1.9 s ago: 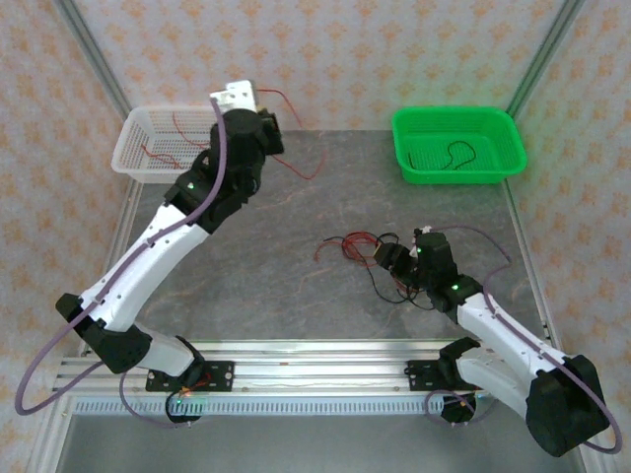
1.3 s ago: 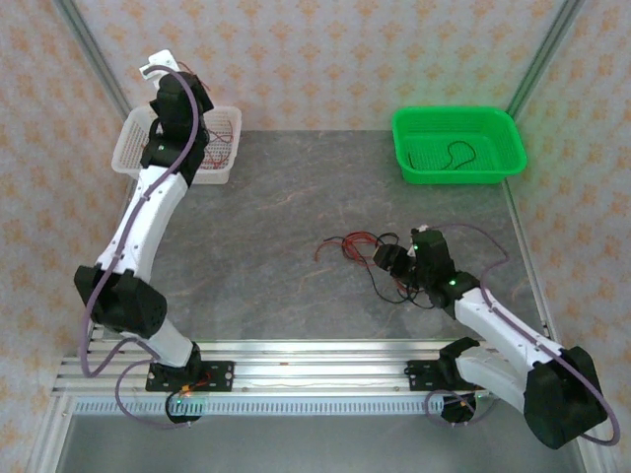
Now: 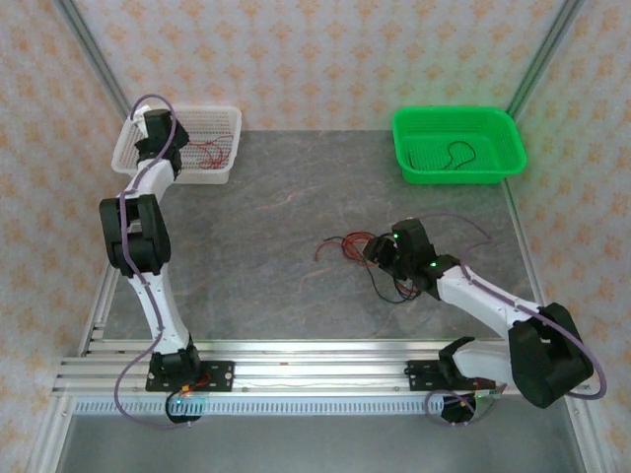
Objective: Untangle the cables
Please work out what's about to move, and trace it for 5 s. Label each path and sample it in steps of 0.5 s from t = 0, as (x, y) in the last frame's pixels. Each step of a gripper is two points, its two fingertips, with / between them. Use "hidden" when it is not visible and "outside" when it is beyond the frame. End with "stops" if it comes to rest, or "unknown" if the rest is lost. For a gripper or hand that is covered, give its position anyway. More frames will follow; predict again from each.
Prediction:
black cable: (396, 263) (396, 261) (398, 260) (398, 260) (398, 260) (398, 260) (390, 241) (381, 231) (376, 230) (372, 231) (364, 229)
red cable: (379, 258) (379, 258) (379, 258) (379, 258) (379, 258) (379, 258) (377, 246) (373, 247) (372, 252) (370, 259) (369, 262)
red cable: (350, 246) (350, 246) (350, 246) (350, 246) (350, 246) (350, 246) (349, 238) (344, 241) (342, 250) (341, 259) (341, 262)
black cable: (378, 270) (378, 270) (378, 270) (378, 270) (378, 270) (378, 270) (378, 256) (376, 248) (372, 249) (368, 251) (366, 253)
robot's left gripper: (147, 143)/(169, 129) (139, 122)/(170, 104) (198, 152)/(229, 139) (231, 193)/(262, 185) (232, 204)/(263, 198) (234, 204)/(264, 198) (252, 208)/(280, 205) (286, 211)/(312, 215) (327, 218)/(348, 227) (344, 217)/(362, 220) (359, 213)/(362, 214)
robot's right gripper: (368, 249)/(383, 258) (379, 245)/(396, 254) (394, 250)/(411, 256) (390, 241)/(404, 246) (391, 240)/(403, 245) (399, 242)/(399, 242) (392, 211)/(393, 211) (381, 203)/(381, 203) (371, 195)/(371, 195) (371, 199)/(372, 199) (375, 202)/(375, 202)

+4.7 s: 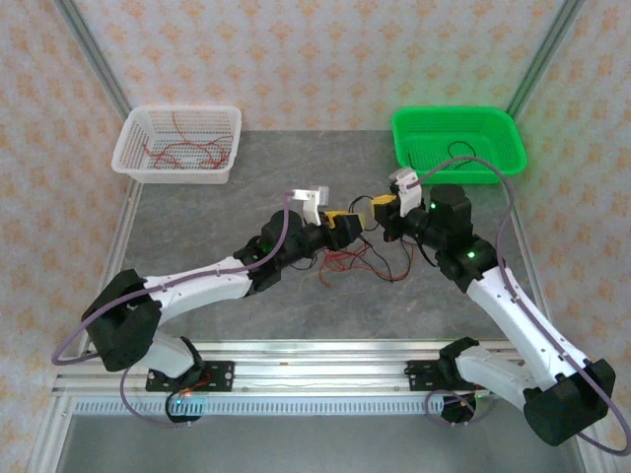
black cable: (370, 232) (360, 228) (351, 220) (344, 207) (343, 192) (336, 174) (305, 163) (303, 167) (326, 182) (338, 192) (358, 174)
red cable: (370, 261) (368, 262) (364, 262) (357, 264) (354, 266) (353, 267) (356, 267) stops
robot's left gripper: (349, 213)/(363, 216) (358, 211)/(358, 211) (338, 176)/(338, 176) (337, 158)/(337, 158) (340, 148)/(340, 148) (319, 114)/(319, 114) (291, 111)/(291, 111) (301, 128)/(301, 128) (326, 146)/(326, 146) (336, 151)/(336, 151) (300, 152)/(337, 159)
robot's right gripper: (373, 202)/(373, 202) (378, 204)/(378, 204) (368, 208)/(383, 207) (342, 228)/(357, 222) (327, 232)/(339, 227) (337, 245)/(350, 242) (346, 252)/(363, 249) (350, 236)/(369, 220) (338, 194)/(360, 169) (338, 175)/(338, 175) (354, 157)/(354, 157)

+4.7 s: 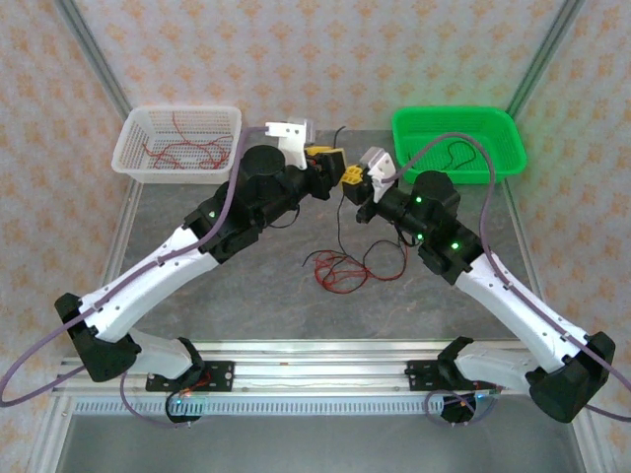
black cable: (343, 192) (368, 163) (427, 94) (435, 115) (433, 140) (429, 152) stops
robot's left gripper: (330, 149)/(341, 151) (286, 161)/(321, 169) (285, 178)/(319, 187) (283, 187)/(318, 193) (264, 186)/(298, 186) (271, 185)/(306, 185) (280, 201)/(310, 200) (299, 240)/(320, 240) (308, 271)/(320, 271) (315, 269)/(322, 269) (317, 265)/(321, 265)
robot's right gripper: (340, 173)/(340, 173) (375, 129)/(375, 129) (449, 46)/(449, 46) (456, 55)/(456, 55) (460, 121)/(460, 121) (448, 144)/(457, 148) (447, 137)/(461, 143) (447, 148)/(463, 156) (424, 190)/(440, 195) (423, 200)/(438, 206) (423, 201)/(438, 206)

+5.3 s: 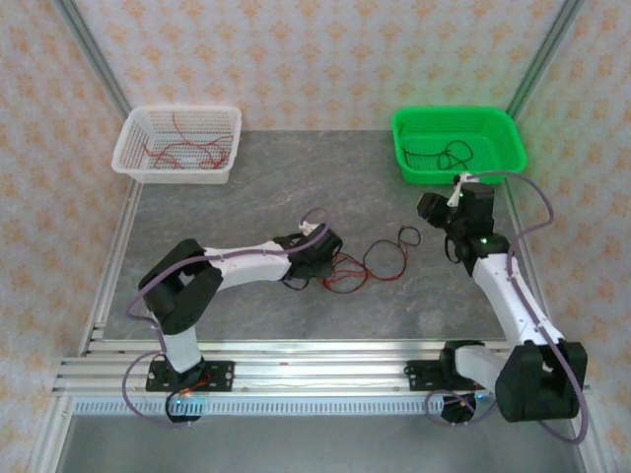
red cable: (363, 267) (361, 259) (355, 249) (350, 241) (350, 239) (352, 237) (351, 237) (354, 229) (365, 220) (375, 222) (367, 221)
red cable: (338, 273) (337, 267) (335, 262) (333, 258) stops
robot's left gripper: (319, 263)/(319, 263) (336, 228)/(336, 228) (335, 224)/(335, 224) (329, 215)/(329, 215) (327, 214)/(327, 214) (334, 210)/(334, 210) (330, 212)/(330, 212) (308, 212)/(332, 212) (319, 221)/(341, 229) (353, 226)/(371, 239) (350, 210)/(350, 210)
robot's right gripper: (425, 200)/(440, 205) (390, 225)/(402, 229) (342, 235)/(353, 238) (346, 236)/(349, 237) (349, 225)/(359, 230) (339, 224)/(345, 229) (343, 219)/(343, 219) (360, 199)/(360, 199) (379, 200)/(379, 200) (396, 203)/(397, 203) (405, 212)/(405, 212)

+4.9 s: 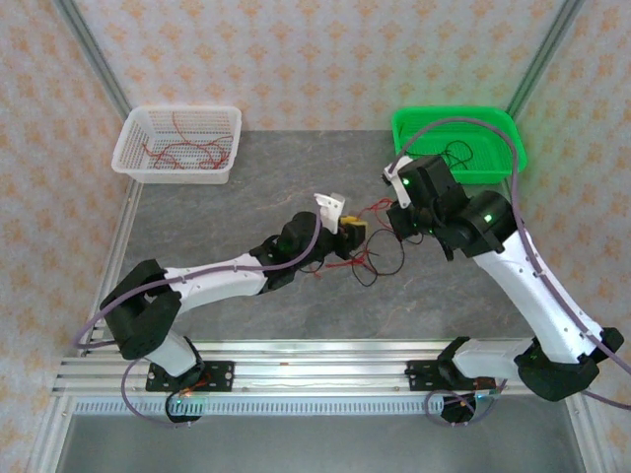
red cable: (373, 225) (352, 211) (357, 198) (363, 186) (335, 160) (309, 130) (234, 102) (197, 117) (194, 136) (192, 153) (193, 154)
red cable: (337, 258) (331, 253) stops
black cable: (367, 252) (363, 245) (361, 243) stops
robot's left gripper: (359, 220)/(366, 224) (324, 191)/(324, 191) (326, 184)/(326, 184) (320, 169)/(320, 169) (301, 110)/(301, 110) (277, 83)/(277, 83) (197, 61)/(197, 61) (161, 84)/(161, 84) (171, 122)/(172, 122) (156, 136)/(185, 120) (137, 125)/(168, 107)
robot's right gripper: (400, 207)/(400, 207) (435, 190)/(435, 189) (470, 179)/(470, 179) (468, 189)/(468, 189) (508, 168)/(500, 188) (428, 172)/(453, 184) (382, 208)/(410, 211) (369, 229)/(396, 231) (357, 240)/(383, 243) (356, 248)/(383, 254) (345, 264)/(370, 269)

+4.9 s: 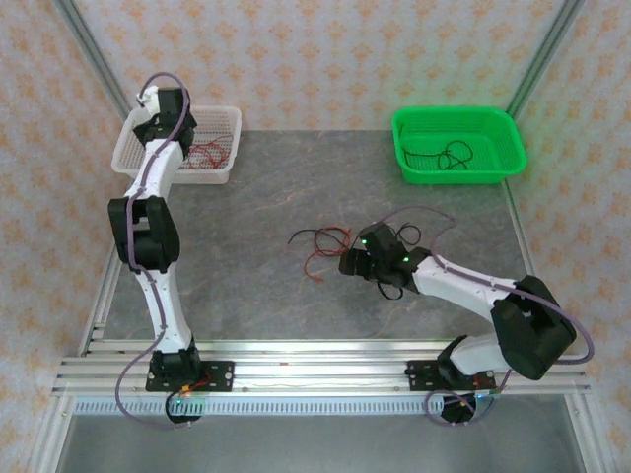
red cable: (327, 249) (327, 249) (327, 249) (327, 249) (327, 249) (326, 244) (328, 227) (325, 231) (321, 233) (317, 230) (310, 218)
robot's left gripper: (142, 132)/(172, 115) (122, 106)/(156, 85) (150, 144)/(182, 125) (183, 175)/(213, 161) (180, 173)/(211, 158) (185, 171)/(215, 156) (237, 203)/(266, 197) (283, 214)/(303, 216) (289, 213)/(308, 219) (304, 214)/(304, 214) (298, 202)/(298, 202)
robot's right gripper: (346, 264)/(370, 268) (339, 255)/(360, 260) (341, 241)/(355, 244) (346, 240)/(354, 242) (345, 237)/(351, 238) (348, 236)/(348, 236) (350, 208)/(350, 208) (342, 209)/(343, 209) (333, 212)/(333, 212) (336, 217)/(337, 217) (344, 234)/(357, 238)

